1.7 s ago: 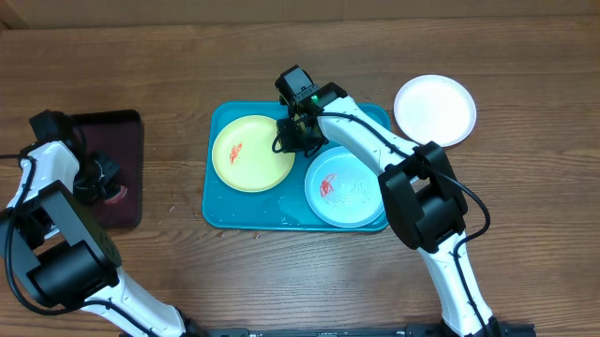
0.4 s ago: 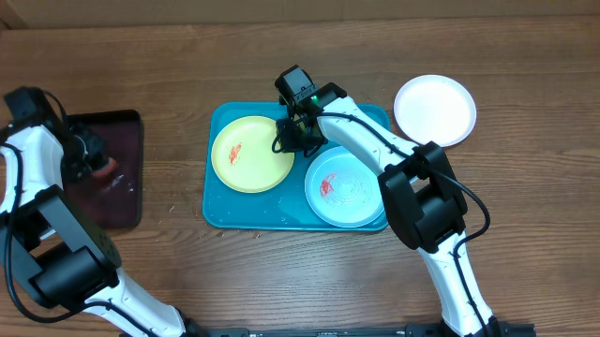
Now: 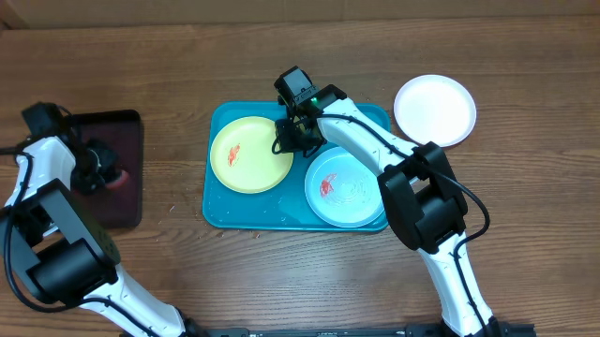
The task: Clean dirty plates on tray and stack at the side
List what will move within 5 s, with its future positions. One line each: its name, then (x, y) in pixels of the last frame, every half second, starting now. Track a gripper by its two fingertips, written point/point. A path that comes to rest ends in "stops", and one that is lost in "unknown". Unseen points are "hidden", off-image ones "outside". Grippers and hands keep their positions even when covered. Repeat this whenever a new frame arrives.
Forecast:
pink sponge: (115, 178) (107, 173) (93, 161) (79, 150) (85, 144) (108, 139) (165, 137) (227, 139) (243, 154) (244, 162) (239, 167)
robot's left gripper: (111, 173)/(111, 173) (107, 176)/(107, 175) (111, 181)/(111, 180) (67, 138)/(67, 138) (92, 159)/(92, 158) (103, 133)/(103, 133) (163, 123)/(163, 123) (227, 134)/(228, 134) (245, 153)/(246, 153) (227, 163)/(227, 163) (243, 148)/(243, 148)

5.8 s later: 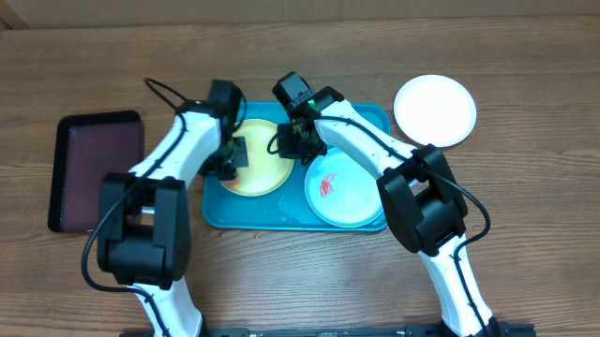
yellow plate: (254, 157) (254, 157) (253, 158) (251, 158) (249, 158) (249, 158) (249, 158) (269, 131) (262, 106) (248, 112) (331, 82)
pink sponge: (231, 175) (253, 170) (258, 171) (244, 164) (255, 160) (250, 172) (219, 150) (177, 130) (146, 135) (149, 136) (153, 134)
robot's left gripper: (224, 168)/(224, 168) (255, 159)/(255, 159) (258, 166)/(258, 166) (218, 163)/(218, 163) (257, 151)/(257, 151) (243, 165)/(243, 165) (210, 142)/(211, 142) (178, 113)/(178, 113) (141, 129)/(142, 129) (144, 130)/(144, 130) (147, 129)/(147, 128)
robot's right gripper: (293, 155)/(293, 155) (293, 155)/(293, 155) (293, 155)/(293, 155) (291, 156)/(291, 156) (291, 155)/(291, 155) (291, 156)/(291, 156) (291, 155)/(291, 155) (307, 117)/(307, 117) (278, 84)/(278, 84) (262, 91)/(263, 91) (378, 70)/(378, 70)

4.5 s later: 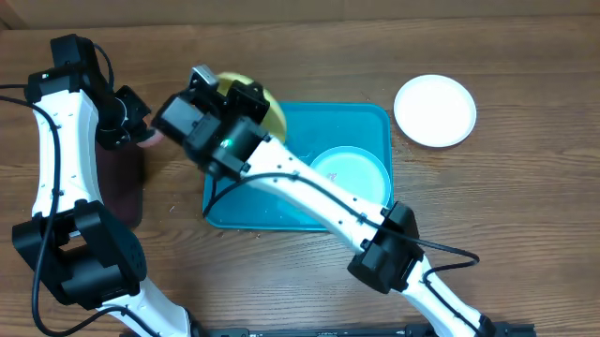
yellow plate: (248, 112) (331, 82) (430, 97) (433, 107) stops
light blue plate: (348, 186) (348, 186) (348, 186) (348, 186) (348, 186) (343, 186) (329, 187) (289, 155) (273, 156) stops
pink sponge: (149, 136) (153, 134) (153, 132) (158, 130) (165, 129) stops
robot's left gripper: (144, 130)/(144, 130) (147, 129)/(147, 128) (147, 126)/(147, 126) (154, 124)/(154, 124) (160, 123)/(161, 122) stops
robot's right gripper: (262, 91)/(263, 91) (378, 70)/(378, 70) (476, 113)/(476, 113) (450, 109)/(469, 119) (358, 135)/(390, 125) (356, 169)/(378, 161) (333, 154)/(345, 150) (333, 146)/(363, 142) (296, 160)/(311, 161) (276, 160)/(302, 157) (229, 184)/(249, 168)

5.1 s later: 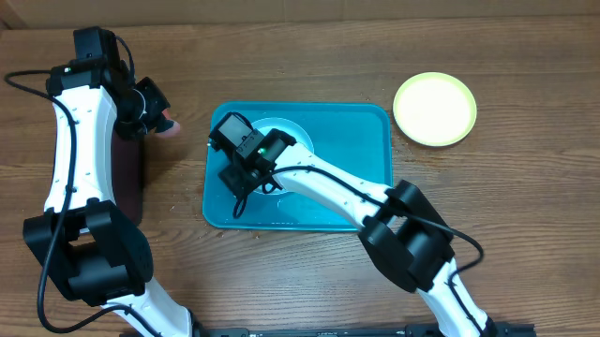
light blue plate: (273, 156) (276, 154) (306, 152) (307, 152) (307, 152) (306, 150) (298, 142) (274, 142) (274, 142) (278, 144) (283, 150)
pink sponge: (167, 125) (167, 125) (167, 125) (167, 126) (169, 127) (170, 127) (172, 127) (182, 124) (195, 120) (205, 119) (231, 122)
robot's left gripper: (163, 120)/(163, 119) (163, 120)/(163, 119) (163, 120)/(163, 119) (163, 120)/(163, 119) (165, 121)/(165, 121) (165, 121)/(165, 121) (167, 120)/(167, 120) (179, 118)/(179, 118) (197, 117)/(197, 117) (204, 117)/(204, 117) (238, 120)/(239, 120)
robot's right gripper: (235, 186)/(255, 170) (262, 194)/(268, 189) (310, 175)/(327, 168) (292, 169)/(320, 190) (287, 171)/(300, 196) (305, 181)/(310, 195) (319, 171)/(319, 172) (308, 159)/(319, 160) (314, 142)/(325, 144) (317, 154)/(317, 154) (315, 152)/(337, 147)

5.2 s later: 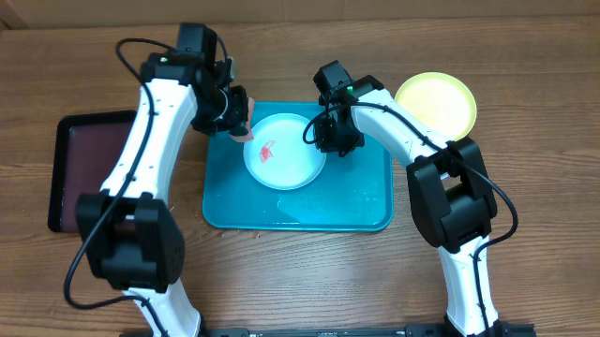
pink sponge: (242, 124) (259, 140) (272, 153) (270, 152) (267, 151) (289, 163) (260, 167) (281, 153) (280, 152) (275, 151) (267, 149)
robot's left gripper: (242, 123)/(243, 123) (273, 137)/(273, 137) (276, 151)/(276, 151) (248, 148)/(249, 148) (270, 145)/(271, 145) (290, 162)/(290, 162) (257, 163)/(257, 163) (290, 146)/(291, 146) (271, 147)/(280, 146) (270, 142)/(281, 140) (272, 134)/(281, 133)
robot's right gripper: (324, 149)/(334, 148) (319, 148)/(320, 148) (318, 150)/(319, 150) (318, 149)/(318, 149) (317, 148)/(317, 148) (322, 147)/(322, 147) (314, 149)/(314, 149) (319, 144)/(320, 144) stops

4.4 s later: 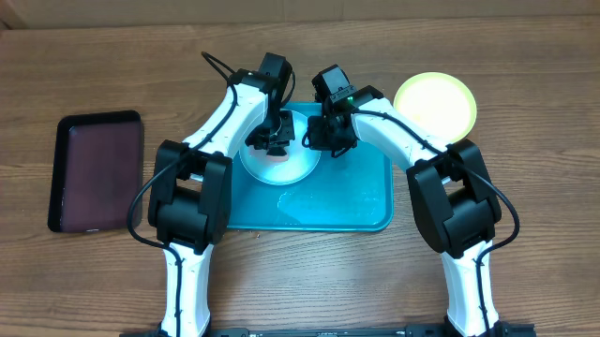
light blue plate: (280, 148) (280, 148) (280, 147) (279, 147) (278, 150) (277, 151) (276, 151) (276, 151) (276, 150) (278, 141) (271, 117)
pink sponge: (277, 152) (269, 149) (261, 147) (253, 145) (265, 153) (270, 158) (252, 151) (279, 162) (253, 153) (206, 128) (144, 124)
robot's left gripper: (270, 145)/(281, 143) (272, 132)/(282, 131) (275, 139)/(276, 139) (254, 132)/(254, 132) (287, 139)/(287, 139) (262, 154)/(262, 154) (260, 140)/(261, 140) (285, 153)/(285, 153) (244, 153)/(244, 153) (210, 96)/(210, 96) (133, 111)/(134, 111)
robot's right gripper: (319, 144)/(319, 144) (319, 144)/(319, 144) (319, 144)/(319, 144) (319, 143)/(319, 143) (319, 143)/(319, 143) (316, 145)/(316, 145) (315, 145)/(315, 145) (315, 145)/(316, 145) (315, 145)/(316, 145) (319, 137)/(319, 137) (306, 101)/(306, 101)

